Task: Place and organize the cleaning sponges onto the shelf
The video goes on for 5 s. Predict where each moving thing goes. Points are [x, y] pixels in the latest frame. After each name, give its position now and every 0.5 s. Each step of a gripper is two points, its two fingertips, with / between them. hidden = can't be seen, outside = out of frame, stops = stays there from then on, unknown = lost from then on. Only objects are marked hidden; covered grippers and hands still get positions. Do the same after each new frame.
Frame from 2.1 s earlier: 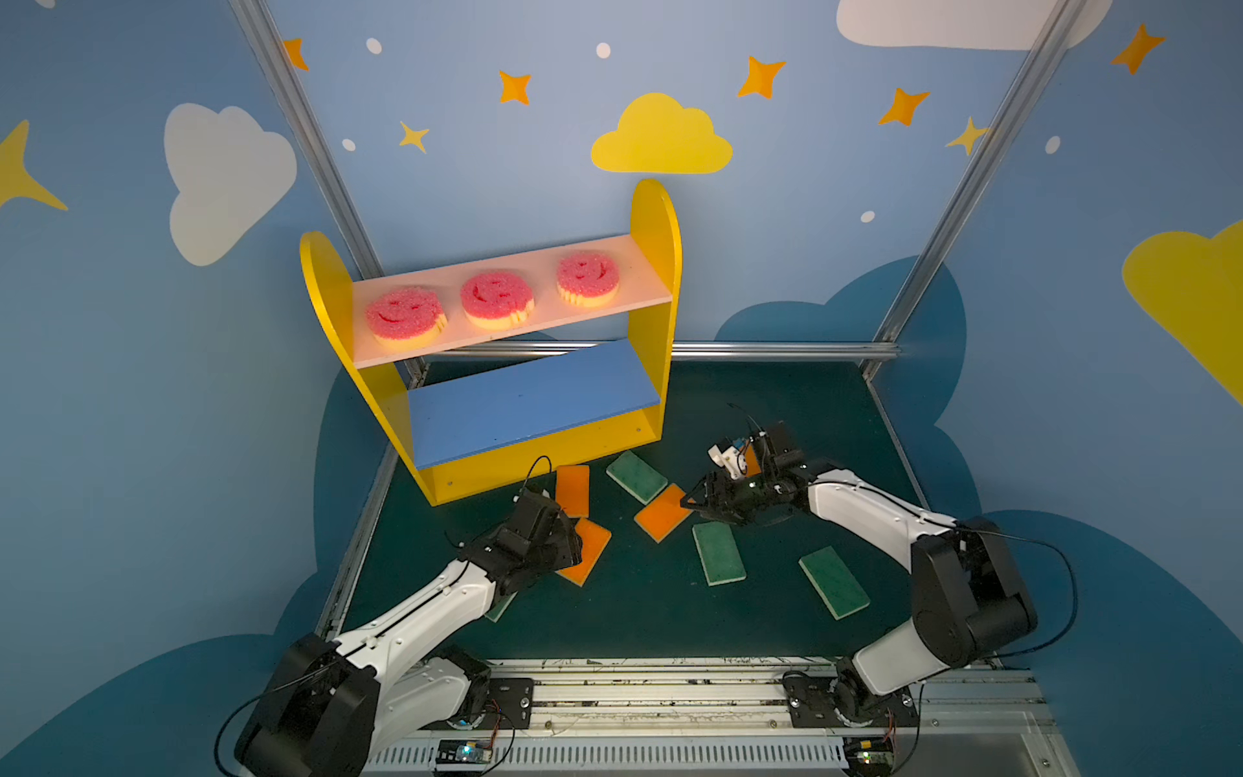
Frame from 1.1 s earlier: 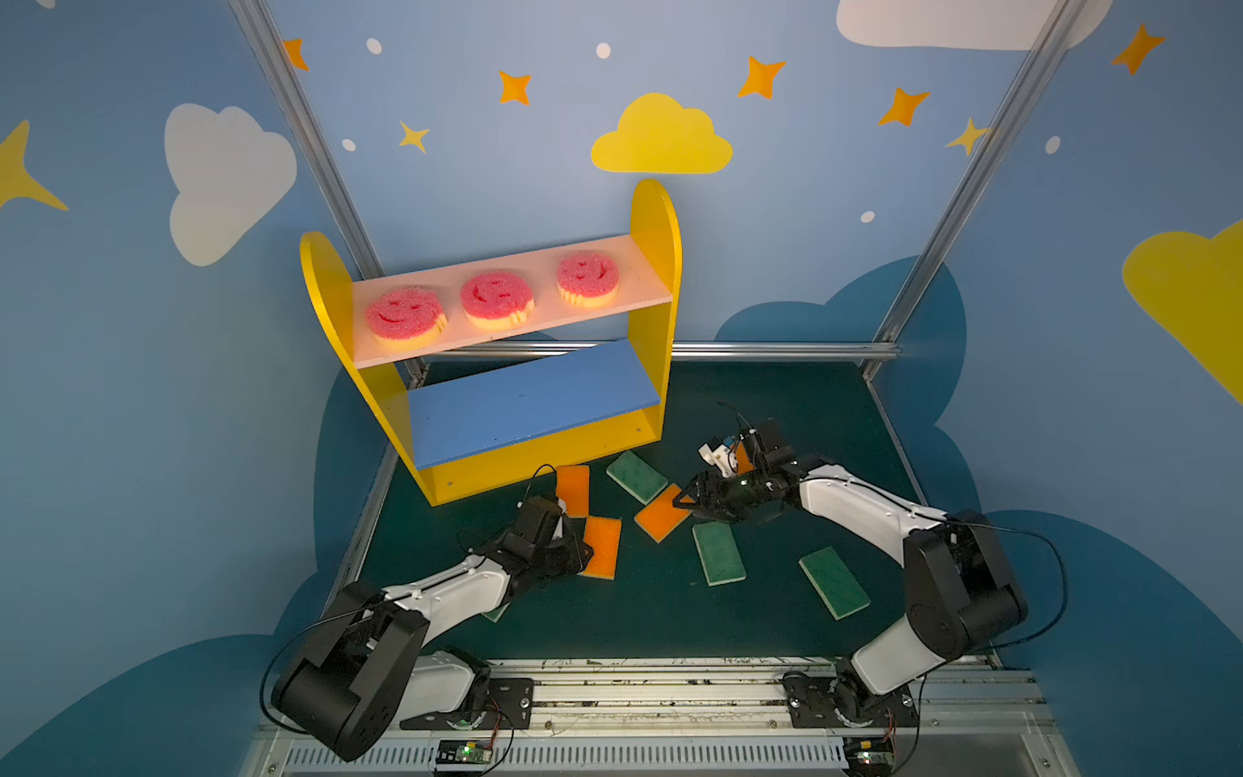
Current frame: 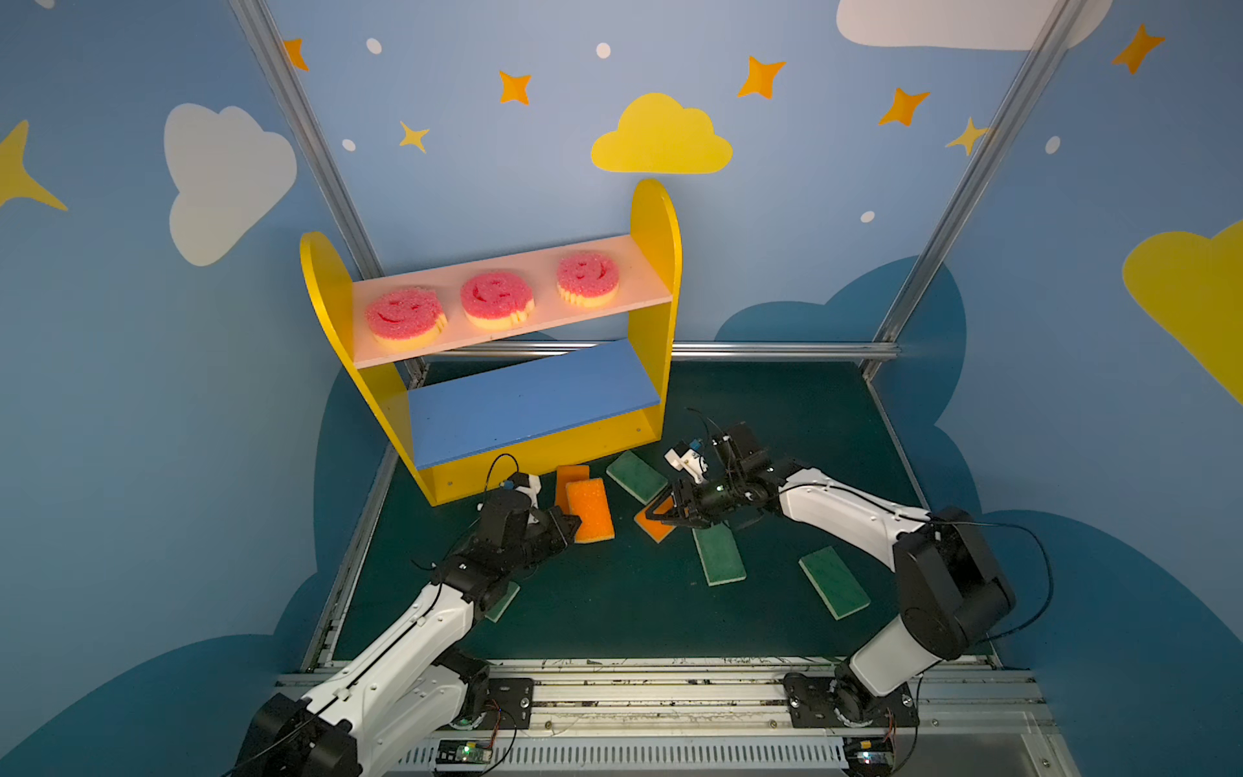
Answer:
orange rectangular sponge: [588, 511] [590, 491] [578, 481] [563, 469] [540, 458] [539, 456] [532, 449] [526, 451] [528, 455] [532, 456] [514, 449]
robot's left gripper: [579, 521]/[579, 521] [581, 504]/[581, 504] [577, 498]/[577, 498] [546, 494]/[578, 473] [533, 518]/[549, 505] [513, 503]/[521, 490] [524, 492]/[531, 481] [530, 484]/[537, 473] [532, 481]/[540, 469] [536, 478]/[537, 476] [523, 471]/[523, 471]
robot's right gripper: [647, 516]/[660, 521] [620, 514]/[630, 517] [605, 508]/[607, 509] [582, 487]/[582, 487] [561, 478]/[561, 478] [559, 475]/[559, 475] [548, 468]/[548, 468] [546, 468]/[546, 468] [546, 473]/[546, 473] [548, 476]/[548, 476] [549, 479]/[558, 485]

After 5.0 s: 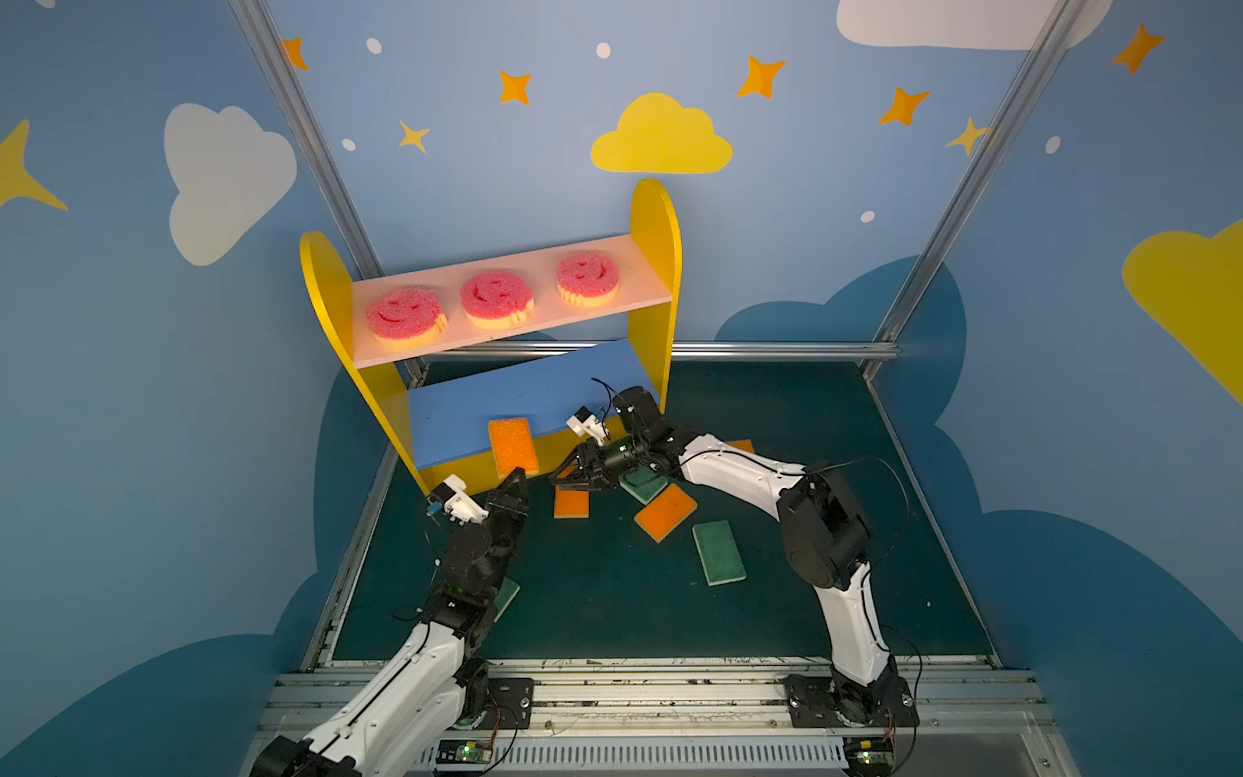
orange rectangular sponge: [513, 449] [464, 437] [454, 449] [452, 442] [445, 433] stops
robot's left gripper: [520, 470]/[520, 470] [474, 456]/[474, 456] [462, 466]/[462, 466] [457, 460]/[457, 460] [451, 449]/[451, 448] [449, 453]/[449, 442] [446, 458]/[447, 436] [461, 471]/[467, 447] [510, 511]/[530, 481] [527, 539]/[557, 513] [528, 554]/[559, 527]
robot's right gripper: [551, 480]/[560, 486] [566, 484]/[575, 490] [573, 480]/[582, 486] [582, 478]/[590, 484] [589, 476]/[596, 482] [589, 474]/[597, 481] [590, 475]/[597, 481] [591, 488]/[601, 494] [591, 501]/[608, 509] [587, 489]/[603, 497] [578, 487]/[595, 494]

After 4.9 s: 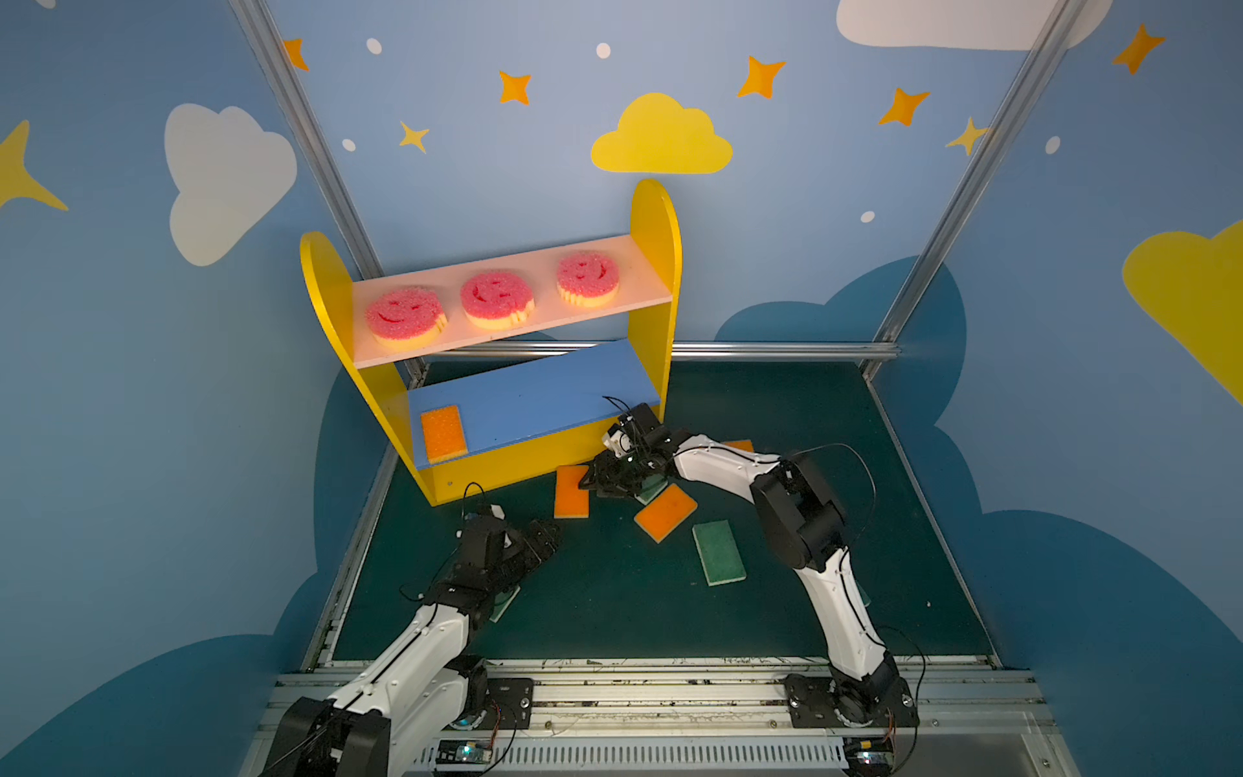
orange rectangular sponge: [571, 491] [571, 491] [571, 491] [574, 493] [581, 486] [583, 470] [581, 470] [581, 472] [579, 472] [567, 465] [535, 443]
robot's left gripper: [527, 556]/[558, 530] [524, 555]/[555, 529] [522, 557]/[553, 530] [522, 559]/[552, 532] [539, 541]/[562, 522] [560, 519]/[578, 507] [567, 511]/[582, 496] [571, 506]/[580, 494] [573, 500]/[577, 496] [568, 494]/[568, 493] [535, 470]/[535, 470]

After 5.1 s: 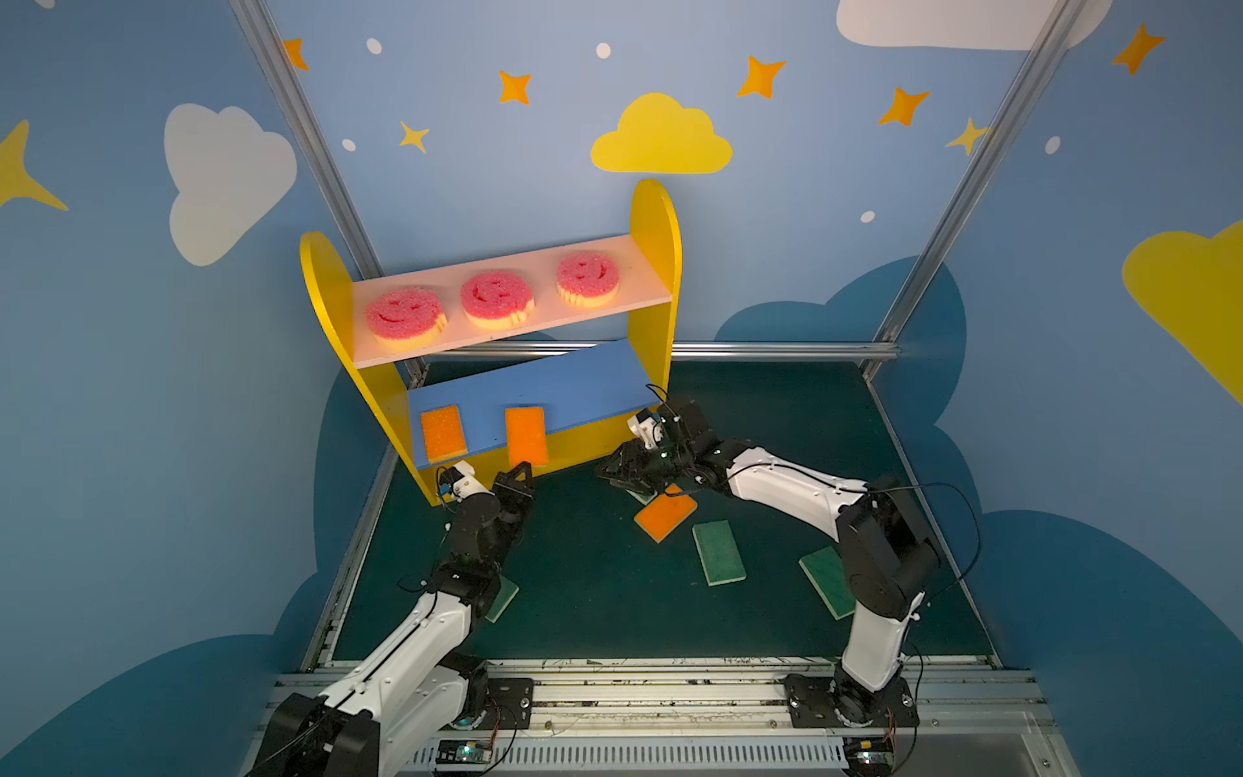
orange rectangular sponge: [526, 437] [511, 433] [491, 425] [483, 429] stops
robot's left gripper: [527, 464]/[527, 464] [514, 456]/[514, 456] [495, 448]/[495, 448] [487, 450]/[487, 450] [480, 445]/[480, 444] [480, 451]/[480, 439] [485, 456]/[489, 430] [506, 443]/[528, 415] [569, 477]/[590, 464] [612, 499]/[629, 492] [640, 509]/[658, 504]
robot's right gripper: [597, 471]/[610, 480] [604, 466]/[616, 475] [605, 465]/[616, 473] [603, 463]/[614, 472] [603, 463]/[614, 472] [603, 463]/[614, 472] [604, 464]/[616, 474] [623, 472]/[636, 481] [663, 488]/[677, 500] [683, 500]/[696, 512] [695, 499]/[708, 512]

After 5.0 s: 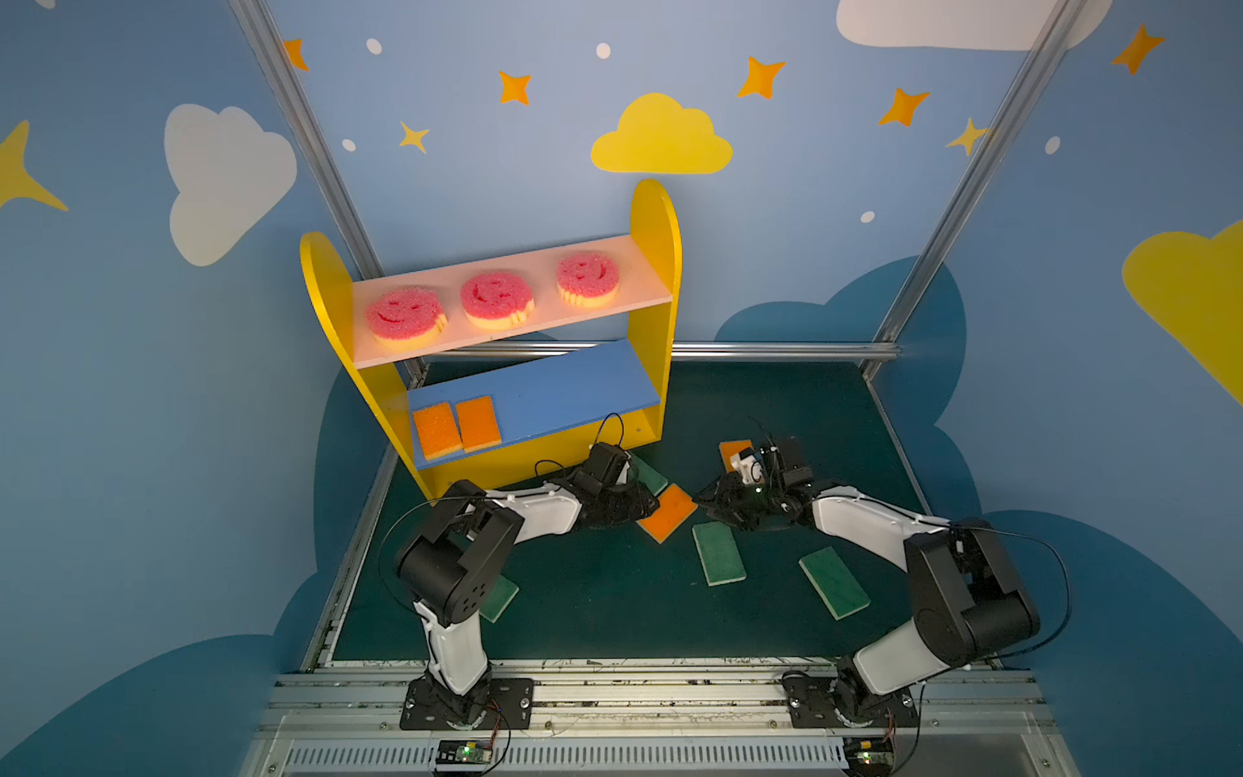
orange rectangular sponge: [666, 513] [674, 517] [680, 517] [686, 505] [690, 494] [684, 485] [673, 476] [640, 465] [612, 456] [607, 461] [602, 466]
robot's left gripper: [640, 509]/[658, 504] [654, 517]/[664, 514] [665, 520]/[665, 520] [669, 501]/[669, 501] [676, 498]/[676, 498] [644, 502]/[671, 488] [609, 497]/[631, 480] [596, 497]/[611, 481] [598, 498]/[610, 483] [596, 492]/[604, 483] [592, 483]/[592, 483]
robot's right gripper: [695, 499]/[708, 512] [700, 496]/[713, 509] [703, 496]/[715, 509] [701, 497]/[713, 510] [702, 496]/[706, 501] [703, 495]/[703, 495] [683, 473]/[683, 473] [642, 460]/[642, 460] [620, 459]/[621, 459] [614, 465]/[614, 465] [612, 468]/[614, 472]

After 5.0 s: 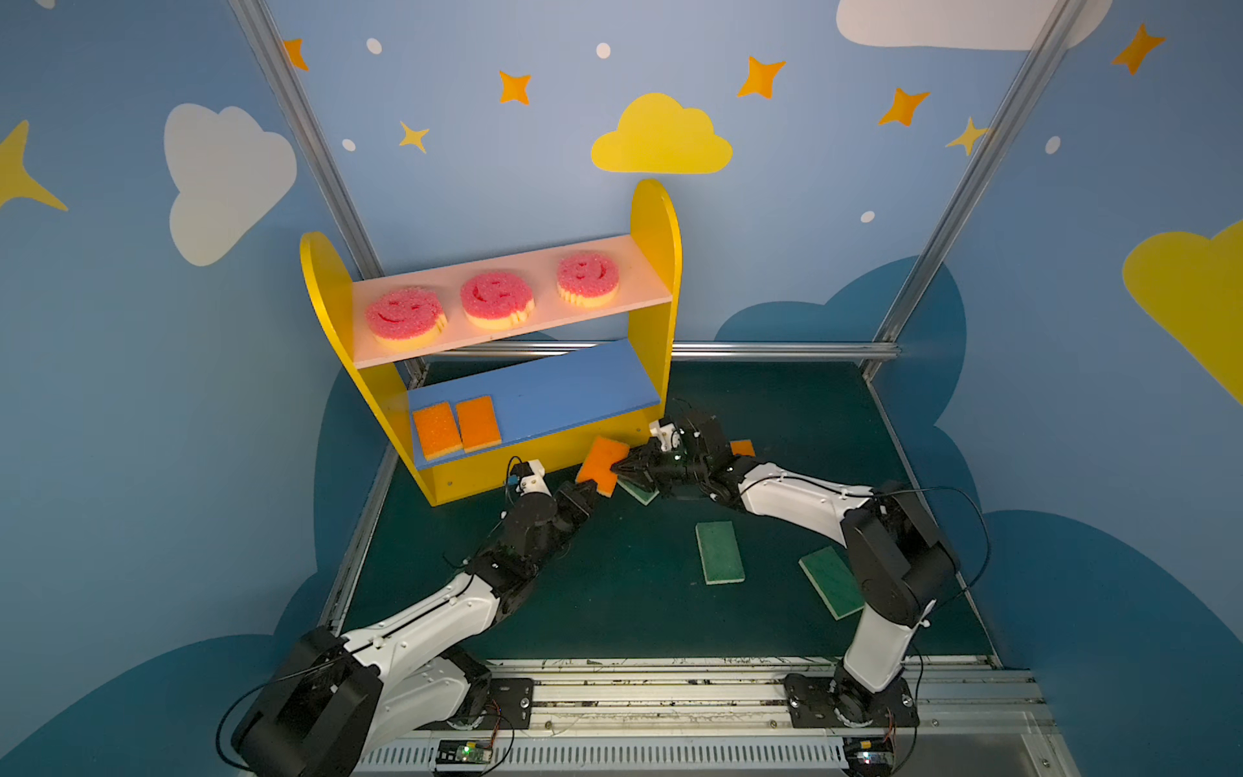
orange rectangular sponge: [602, 466] [572, 451] [547, 435] [544, 419] [536, 417] [522, 422] [510, 426] stops
robot's left gripper: [592, 483]/[592, 483] [559, 466]/[559, 466] [546, 447]/[546, 447] [542, 430]/[542, 430] [538, 431]/[538, 431] [525, 433]/[525, 433] [510, 441]/[510, 441] [504, 453]/[507, 436] [512, 466]/[521, 432] [533, 462]/[556, 429] [591, 463]/[625, 443]
robot's right gripper: [612, 468]/[614, 472] [621, 457]/[631, 469] [641, 464]/[651, 476] [649, 465]/[658, 477] [650, 469]/[659, 481] [650, 470]/[659, 482] [650, 470]/[658, 482] [650, 471]/[659, 483] [651, 473]/[661, 485] [681, 455]/[692, 471] [740, 452]/[753, 472]

